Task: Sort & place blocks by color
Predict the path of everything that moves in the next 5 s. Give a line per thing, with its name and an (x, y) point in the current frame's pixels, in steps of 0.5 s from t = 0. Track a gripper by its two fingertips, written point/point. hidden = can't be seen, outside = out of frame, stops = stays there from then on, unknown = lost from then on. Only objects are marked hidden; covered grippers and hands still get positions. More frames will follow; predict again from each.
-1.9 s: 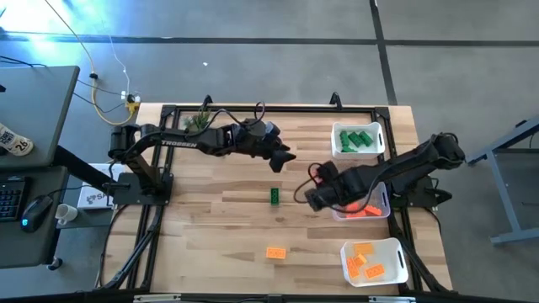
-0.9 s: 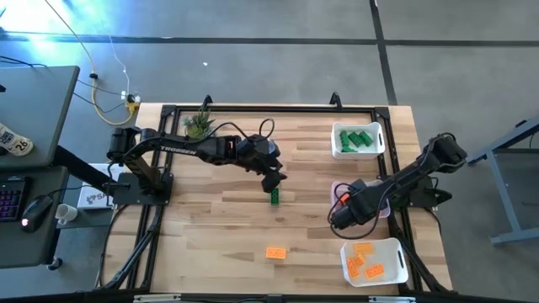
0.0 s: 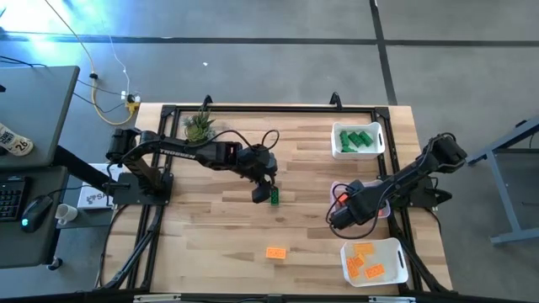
robot's left gripper: (275, 177)/(277, 189) (276, 182)/(269, 193) (280, 188)/(270, 195) (280, 192)/(271, 198) (277, 194)/(267, 198) (279, 193)/(270, 197) (278, 193)/(269, 197) (274, 193)/(272, 195) stops
robot's right gripper: (368, 208)/(374, 204) (361, 206)/(367, 203) (350, 202)/(356, 200) (348, 202)/(354, 200) (346, 201)/(352, 199) (345, 201)/(351, 199) (345, 201)/(351, 199) (341, 202)/(347, 200) (320, 203)/(325, 201) (286, 192)/(293, 189) (273, 191)/(279, 181)

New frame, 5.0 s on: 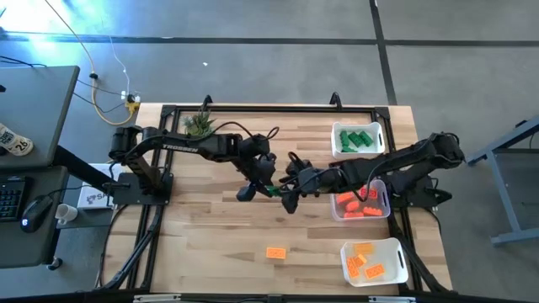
green block: (275, 190) (279, 186) (282, 183) hidden hidden hidden hidden (355, 142) (359, 148) stops
robot's left gripper: (273, 192)/(271, 195) (282, 185)/(281, 188) (283, 184)/(281, 189) (285, 171)/(285, 181) (285, 168)/(285, 179) (284, 163)/(285, 174) (283, 164)/(284, 175) (283, 164)/(284, 175) (281, 162)/(282, 174) (277, 149)/(278, 162) (256, 151)/(258, 164)
robot's right gripper: (273, 191)/(279, 181) (279, 191)/(284, 182) (281, 187)/(283, 184) (293, 181)/(295, 178) (326, 159)/(329, 156) (346, 138)/(348, 135) (359, 137)/(362, 134) (366, 144)/(369, 141) (361, 149)/(368, 143) (346, 153)/(355, 148) (310, 172)/(318, 168)

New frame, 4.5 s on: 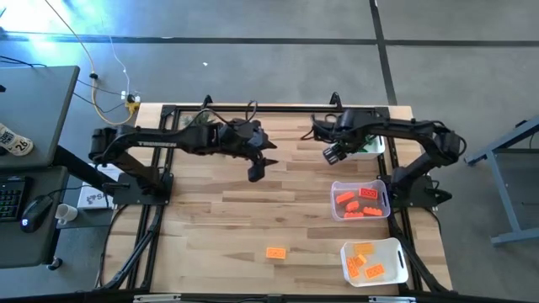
robot's left gripper: (277, 149)/(278, 162) (256, 151)/(258, 164) (245, 169)/(245, 182) (231, 185)/(232, 197) (227, 192)/(232, 203) stops
robot's right gripper: (346, 153)/(355, 148) (310, 172)/(318, 168) (282, 195)/(288, 190) (265, 207)/(269, 197) (266, 228)/(268, 214) (274, 251)/(273, 237) (278, 256)/(277, 243) (279, 259)/(279, 246) stops

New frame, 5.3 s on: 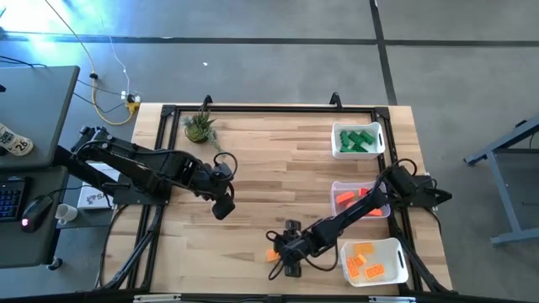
orange block: (275, 254) (274, 252) (277, 245) (286, 233) (321, 238) (363, 247) (371, 251) hidden hidden hidden (380, 255)
robot's left gripper: (226, 193)/(232, 203) (226, 192)/(232, 203) (227, 191)/(231, 203) (218, 177)/(219, 190) (204, 158)/(206, 171) (210, 162)/(211, 174) (211, 170)/(211, 181) (206, 166)/(206, 177) (205, 164)/(205, 176) (205, 163)/(205, 174) (204, 159)/(205, 170)
robot's right gripper: (280, 259)/(280, 246) (279, 256)/(280, 248) (279, 251)/(280, 245) (291, 242)/(294, 236) (327, 243)/(332, 237) (367, 257)/(372, 252) (384, 268)/(390, 263) (381, 273)/(393, 267) (352, 255)/(366, 250) (331, 204)/(342, 194) (348, 169)/(356, 157)

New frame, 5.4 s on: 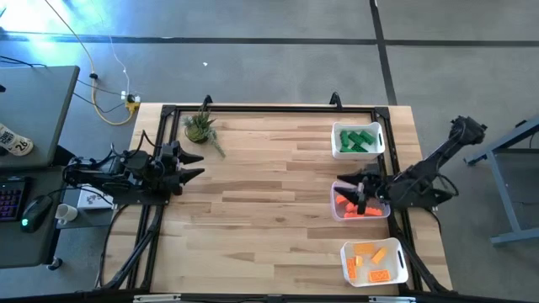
robot's right gripper: (335, 186)/(338, 176) (327, 179)/(329, 167) (329, 170)/(332, 158) (328, 173)/(330, 162) (335, 158)/(339, 146) (338, 163)/(341, 153) (339, 158)/(344, 148) stops

